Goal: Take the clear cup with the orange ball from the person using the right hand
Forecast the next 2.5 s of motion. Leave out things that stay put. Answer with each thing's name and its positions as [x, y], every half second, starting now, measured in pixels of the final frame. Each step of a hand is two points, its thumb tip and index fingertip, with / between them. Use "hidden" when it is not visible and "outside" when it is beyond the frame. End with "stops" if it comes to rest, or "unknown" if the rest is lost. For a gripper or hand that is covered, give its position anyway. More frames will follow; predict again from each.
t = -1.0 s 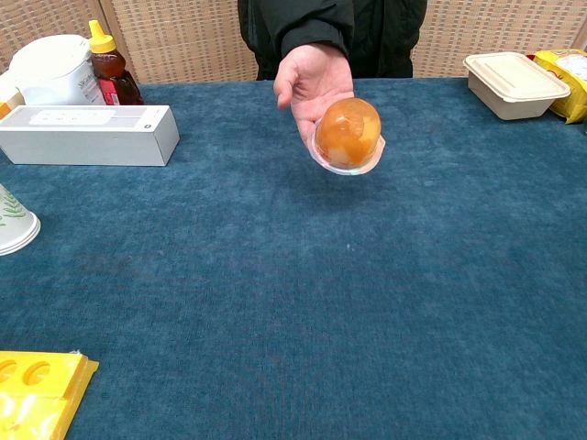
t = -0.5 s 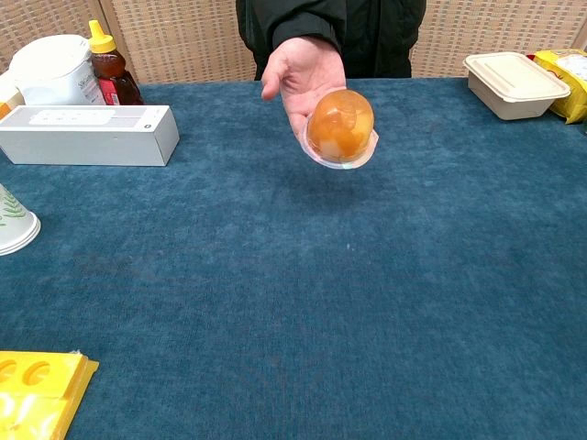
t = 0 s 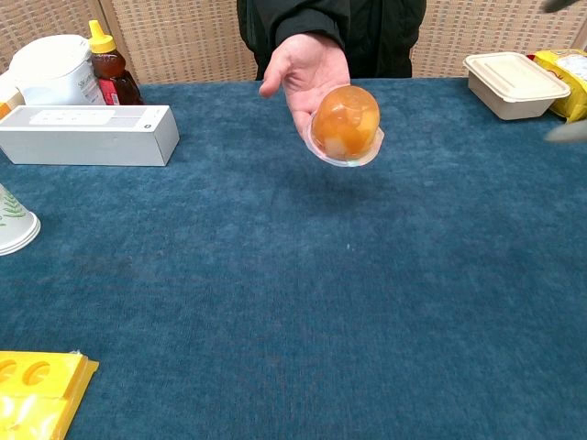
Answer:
clear cup with orange ball: [344, 126] [342, 124] [349, 114] [366, 100] [465, 114] [445, 198]
human hand: [264, 93]/[313, 149] [260, 91]/[313, 148] [258, 86]/[324, 145] [260, 81]/[338, 137] [237, 71]/[314, 127] [192, 54]/[260, 112]
five-fingered robot hand: [547, 137]/[545, 8] [390, 148]/[334, 44] [352, 162]/[315, 98] [357, 134]/[332, 84] [456, 150]/[425, 102] [442, 223]/[412, 181]

